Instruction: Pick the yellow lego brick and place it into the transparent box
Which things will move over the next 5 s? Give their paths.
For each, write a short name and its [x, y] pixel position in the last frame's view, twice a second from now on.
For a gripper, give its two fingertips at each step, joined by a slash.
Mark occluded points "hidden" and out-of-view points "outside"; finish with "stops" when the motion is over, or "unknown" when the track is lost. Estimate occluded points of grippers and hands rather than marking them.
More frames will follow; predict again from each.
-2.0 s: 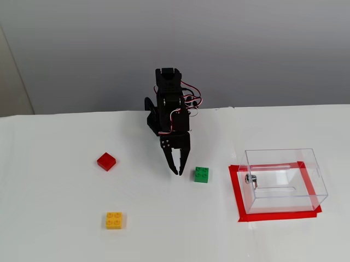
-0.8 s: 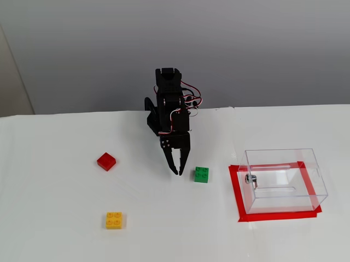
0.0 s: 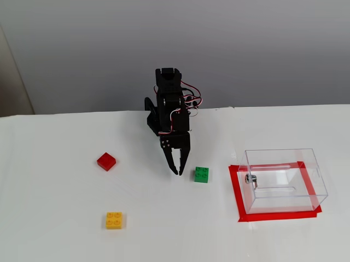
black robot gripper: [177, 175]/[180, 175] [177, 175]/[180, 175] [177, 175]/[180, 175] [180, 173]/[184, 173] [179, 167]/[182, 168] [161, 163]/[165, 164] [130, 164]/[134, 166] [104, 175]/[107, 177] [106, 188]/[109, 191] [106, 199]/[108, 202] [101, 202]/[102, 207]

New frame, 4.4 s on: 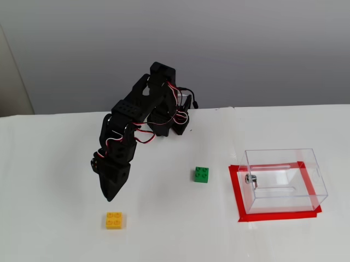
black robot gripper: [107, 198]/[109, 201] [102, 201]/[103, 206] [97, 204]/[97, 211] [92, 207]/[90, 215] [97, 212]/[95, 221] [101, 216]/[101, 227] [108, 219]/[109, 233] [112, 219]/[112, 234] [111, 218]/[111, 233] [109, 219]/[108, 232] [111, 219]/[111, 233]

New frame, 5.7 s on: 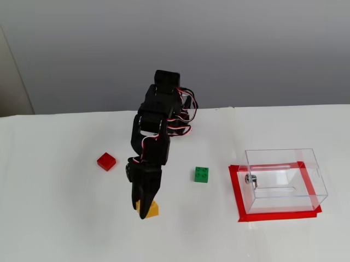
yellow lego brick: [147, 208] [195, 189] [243, 170] [271, 161] [294, 157] [299, 156] [294, 164] [280, 179] stops
black robot gripper: [135, 209]/[143, 219] [183, 194]/[196, 198] [232, 179]/[249, 176] [262, 172]/[280, 166] [286, 169]/[305, 160] [293, 167]/[311, 157] [292, 168]/[311, 157] [289, 171]/[309, 160] [284, 177]/[304, 167] [266, 179]/[278, 174] [228, 177]/[236, 175]

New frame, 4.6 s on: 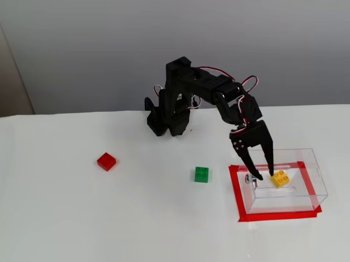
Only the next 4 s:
black robot gripper: [261, 180]/[272, 176] [220, 176]/[227, 175] [189, 172]/[194, 173] [178, 170]/[183, 171] [177, 169]/[180, 170] [176, 171]/[179, 171] stops

